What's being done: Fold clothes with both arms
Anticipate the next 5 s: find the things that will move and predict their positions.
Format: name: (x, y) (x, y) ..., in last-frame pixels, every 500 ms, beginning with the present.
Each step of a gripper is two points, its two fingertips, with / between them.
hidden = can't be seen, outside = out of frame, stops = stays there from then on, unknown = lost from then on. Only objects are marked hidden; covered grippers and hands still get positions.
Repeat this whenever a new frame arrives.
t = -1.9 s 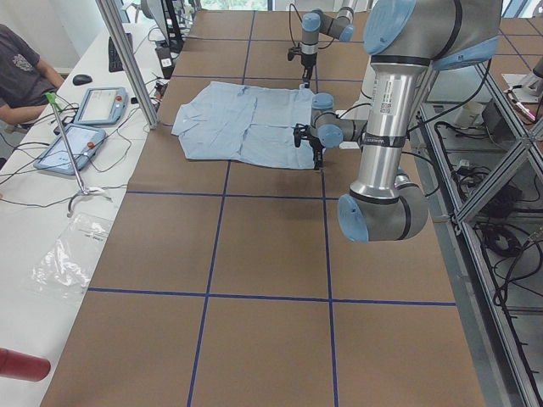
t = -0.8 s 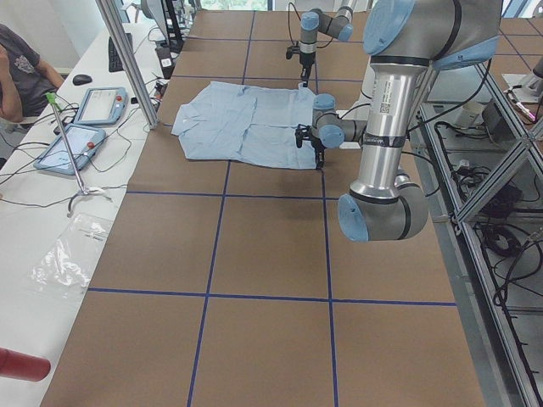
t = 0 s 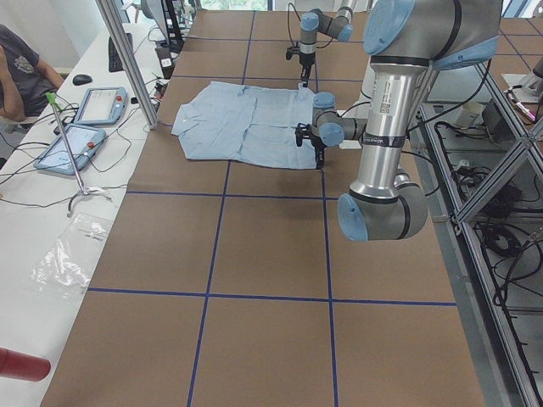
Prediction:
robot's left gripper: (318, 169)/(318, 162) (317, 170)/(316, 162) (316, 169)/(315, 162) (316, 170)/(315, 162) (316, 170)/(315, 163) (316, 169)/(315, 165) (315, 167)/(315, 163) (315, 165)/(315, 163) (313, 161)/(313, 161) (309, 150)/(309, 150) (303, 148)/(303, 148)
robot's right gripper: (306, 88)/(306, 88) (306, 88)/(306, 88) (305, 87)/(305, 87) (305, 87)/(305, 87) (305, 87)/(305, 87) (305, 87)/(305, 87) (305, 87)/(305, 87) (304, 87)/(304, 87) (303, 87)/(303, 87) (298, 85)/(298, 85) (293, 82)/(293, 82)

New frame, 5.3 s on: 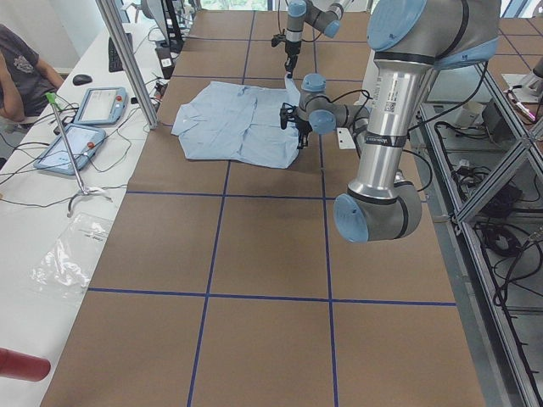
light blue shirt: (243, 123) (241, 123) (240, 122) (232, 121) (226, 120) (221, 120) stops
robot's left gripper: (300, 149)/(300, 149) (298, 150)/(298, 150) (295, 144)/(295, 144) (266, 130)/(266, 130) (230, 131)/(230, 130) (211, 136)/(211, 136) (205, 144)/(205, 144) (199, 145)/(199, 145) (197, 140)/(197, 140) (195, 140)/(195, 140) (194, 143)/(194, 136)
robot's right gripper: (290, 79)/(290, 79) (287, 75)/(287, 75) (281, 70)/(281, 70) (266, 66)/(266, 66) (242, 60)/(242, 60) (226, 64)/(226, 64) (219, 67)/(219, 67) (217, 68)/(217, 68) (215, 65)/(215, 65) (215, 65)/(215, 65) (215, 69)/(218, 66)

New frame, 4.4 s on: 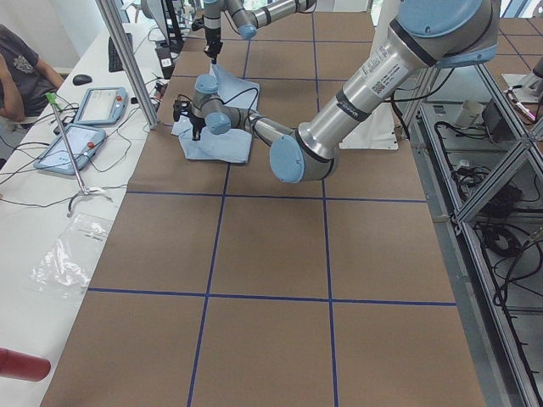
light blue shirt: (219, 120) (219, 121) (219, 122) (219, 122) (219, 122) (219, 122) (219, 122) (219, 122) (219, 122) (222, 119) (232, 113)
robot's left gripper: (195, 140)/(195, 140) (194, 142)/(194, 137) (193, 146)/(194, 130) (193, 145)/(195, 129) (193, 143)/(195, 126) stops
robot's right gripper: (215, 65)/(215, 65) (215, 68)/(217, 66) (215, 72)/(223, 65) (235, 79)/(242, 72) (251, 87)/(255, 79) (253, 90)/(257, 82) (254, 91)/(257, 84) (255, 92)/(258, 85) (257, 92)/(259, 88) (258, 88)/(258, 88) (273, 73)/(273, 72)

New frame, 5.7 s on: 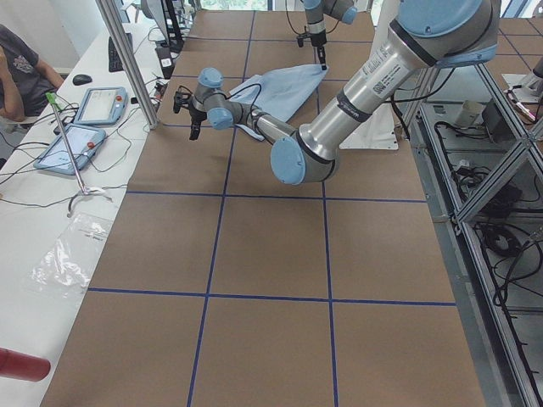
light blue shirt: (273, 99) (283, 100) (293, 100) (298, 100) (298, 100) (298, 100) (298, 100) (298, 100) (295, 100) (283, 107) (269, 114)
robot's left gripper: (192, 140)/(194, 123) (196, 144)/(198, 128) (213, 135)/(216, 118) (253, 133)/(253, 116) (273, 137)/(272, 121) (274, 136)/(274, 125) (274, 138)/(274, 128) (274, 134)/(274, 129) (269, 131)/(269, 131) (241, 133)/(241, 133) (207, 134)/(207, 134)
robot's right gripper: (328, 71)/(328, 71) (347, 79)/(347, 78) (318, 88)/(318, 82) (289, 73)/(291, 69) (281, 63)/(283, 60) (279, 61)/(281, 58) stops

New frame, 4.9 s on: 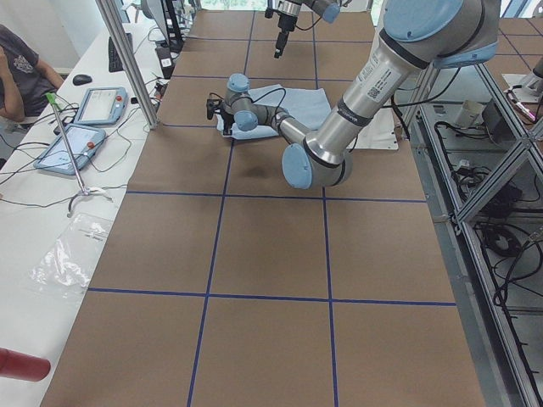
light blue shirt: (273, 113) (256, 118) (251, 120) stops
robot's left gripper: (215, 136)/(215, 135) (197, 124)/(197, 123) (192, 123)/(192, 123) (189, 132)/(191, 118) (209, 139)/(211, 121) (255, 143)/(254, 123) (297, 144)/(293, 126) (306, 148)/(301, 133) (305, 146)/(301, 131) (304, 150)/(299, 136) (304, 151)/(300, 137)

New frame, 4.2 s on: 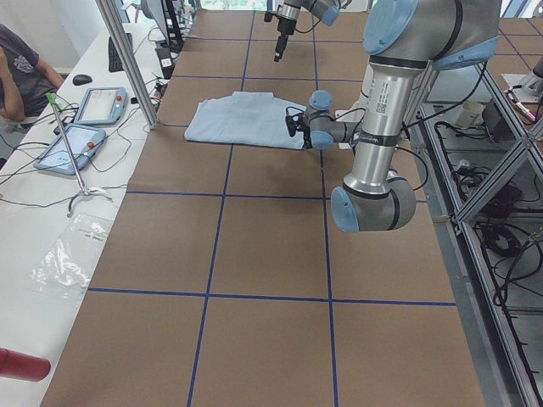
robot's right gripper: (276, 63)/(279, 60) (276, 63)/(279, 60) (276, 63)/(279, 60) (276, 62)/(279, 59) (275, 62)/(279, 59) (276, 62)/(279, 59) (285, 73)/(289, 68) (299, 92)/(306, 84) (300, 108)/(310, 100) (303, 111)/(313, 103) (305, 113)/(315, 104)

